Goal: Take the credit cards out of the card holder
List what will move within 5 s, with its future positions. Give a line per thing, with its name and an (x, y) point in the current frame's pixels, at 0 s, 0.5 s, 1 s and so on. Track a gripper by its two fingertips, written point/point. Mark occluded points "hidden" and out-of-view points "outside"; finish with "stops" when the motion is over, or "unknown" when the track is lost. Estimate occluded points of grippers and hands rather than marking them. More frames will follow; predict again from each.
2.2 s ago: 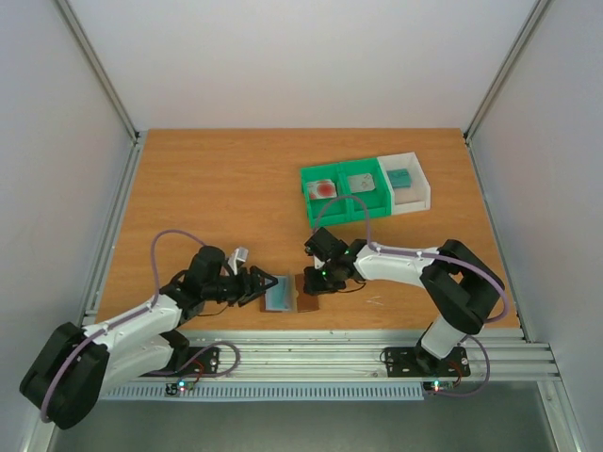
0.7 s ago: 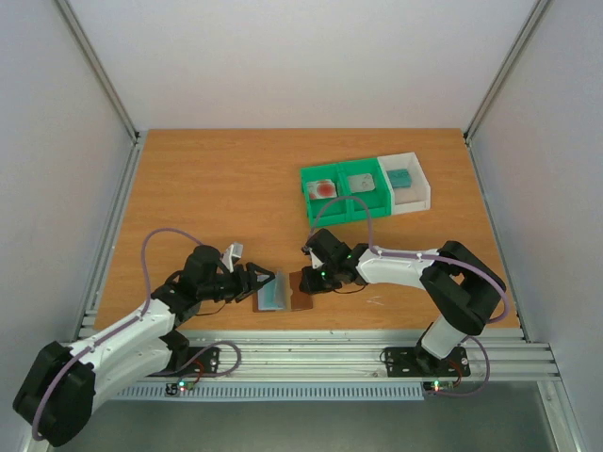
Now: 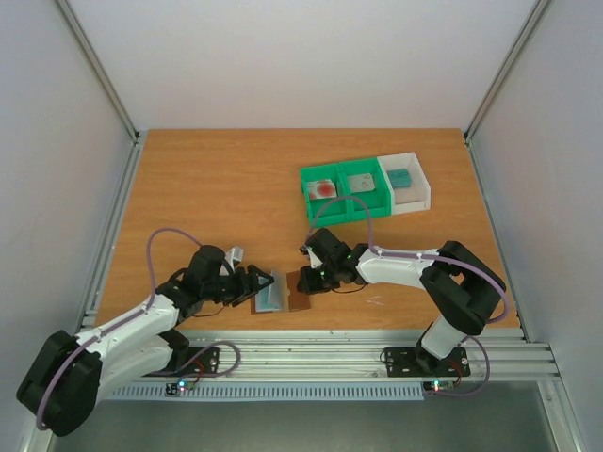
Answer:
robot's left gripper: (257, 291)/(272, 281) (258, 291)/(273, 282) (258, 291)/(274, 282) (256, 293)/(274, 283) (257, 293)/(273, 284) (263, 288)/(271, 283) (268, 287)/(272, 284) (272, 286)/(275, 284) stops
robot's right gripper: (298, 292)/(300, 290) (298, 292)/(300, 290) (298, 292)/(300, 290) (298, 292)/(300, 290) (298, 292)/(300, 290) (298, 293)/(301, 290) (296, 292)/(306, 285) (287, 291)/(300, 281) (278, 303)/(291, 293) (276, 305)/(288, 296) (283, 300)/(289, 296)

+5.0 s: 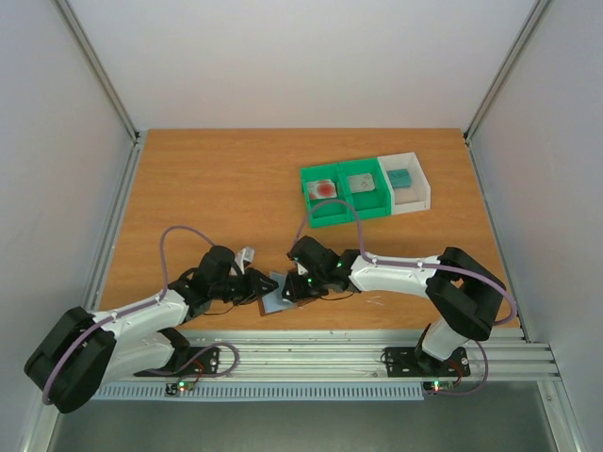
robot's right gripper: (283, 300)/(290, 296) (302, 296)/(308, 292) (294, 289)/(302, 282) (273, 302)/(283, 291) (277, 305)/(284, 297) (286, 305)/(292, 300) (280, 304)/(291, 294) stops

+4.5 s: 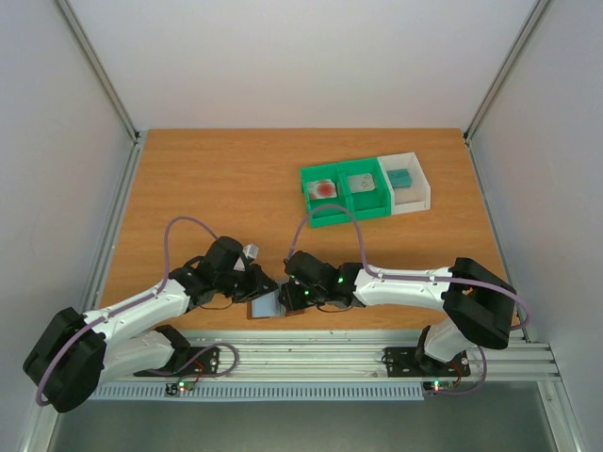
robot's right gripper: (281, 304)/(290, 297) (276, 304)/(289, 294) (275, 305)/(287, 295) (279, 304)/(289, 295) (287, 305)/(297, 298) (298, 303)/(305, 298) (294, 290)/(301, 284) (291, 294)/(295, 290) (301, 297)/(304, 295) stops

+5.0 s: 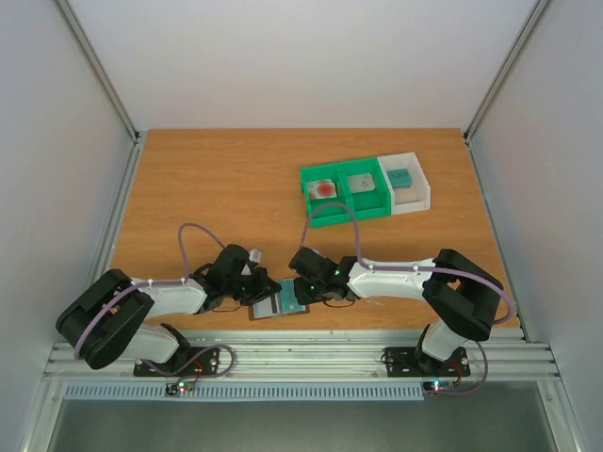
teal credit card: (292, 296) (290, 296) (281, 298) (281, 298) (282, 298) (283, 298) (283, 298) (283, 298) (280, 298) (275, 297) (279, 301)
robot's left gripper: (279, 289)/(279, 289) (277, 287)/(277, 287) (269, 292)/(269, 292) (265, 296)/(271, 293) (268, 293)/(274, 289) (268, 293)/(274, 289) (265, 294)/(272, 289) (268, 291)/(274, 287) (270, 288)/(270, 288) (260, 287)/(260, 287) (269, 289)/(269, 289)

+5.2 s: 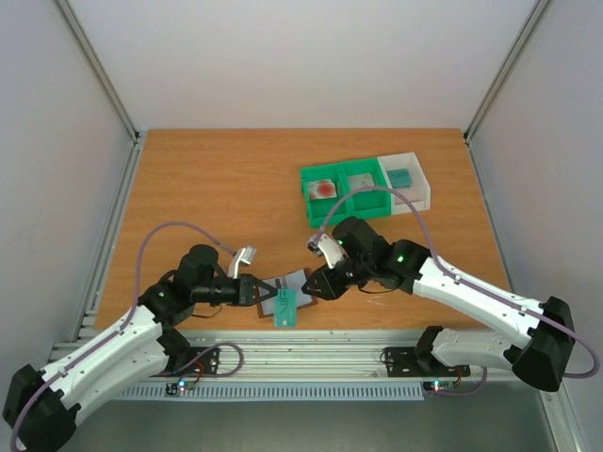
teal credit card: (285, 308) (287, 316) (288, 318) (288, 310) (300, 269) (323, 213) (364, 182) (398, 179) (401, 176) (401, 173) (397, 169)
robot's left gripper: (275, 293)/(275, 293) (278, 298)/(278, 298) (278, 301)/(278, 301) (277, 300)/(278, 301) (250, 282)/(267, 287) (234, 289)/(260, 286) (236, 300)/(263, 293) (243, 299)/(269, 293) (250, 294)/(275, 288) (259, 289)/(282, 283) (259, 290)/(282, 283)
robot's right gripper: (305, 294)/(308, 287) (298, 302)/(302, 292) (297, 307)/(298, 302) (296, 304)/(296, 304) (306, 269)/(306, 269) (327, 208)/(327, 208) (367, 177)/(367, 177) (402, 167)/(402, 167) (406, 157)/(406, 157) (406, 163)/(406, 163) (400, 163)/(401, 163)

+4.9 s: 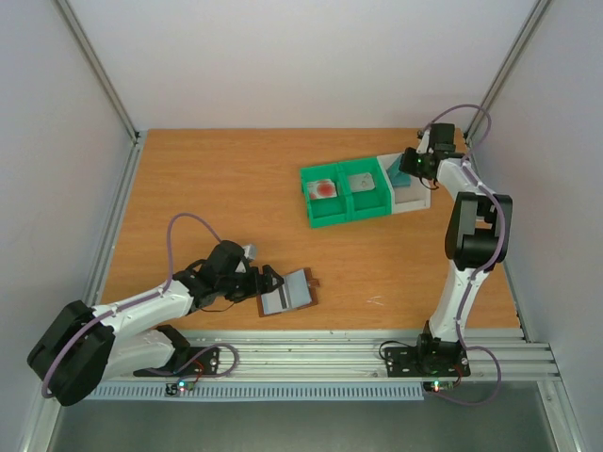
robot's left gripper: (259, 290)/(282, 283) (260, 284)/(283, 277) (257, 286)/(280, 279) (256, 287)/(279, 280) (251, 293)/(272, 286) (255, 291)/(272, 285) (259, 292)/(270, 288) (260, 294)/(267, 291) stops
robot's right gripper: (401, 163)/(401, 163) (401, 164)/(403, 164) (402, 167)/(407, 167) (400, 161)/(409, 163) (385, 179)/(393, 181) (357, 213)/(365, 213) (324, 256)/(331, 254) (297, 281)/(303, 278) (286, 288)/(291, 285) (288, 293)/(291, 292) (288, 294)/(289, 293)

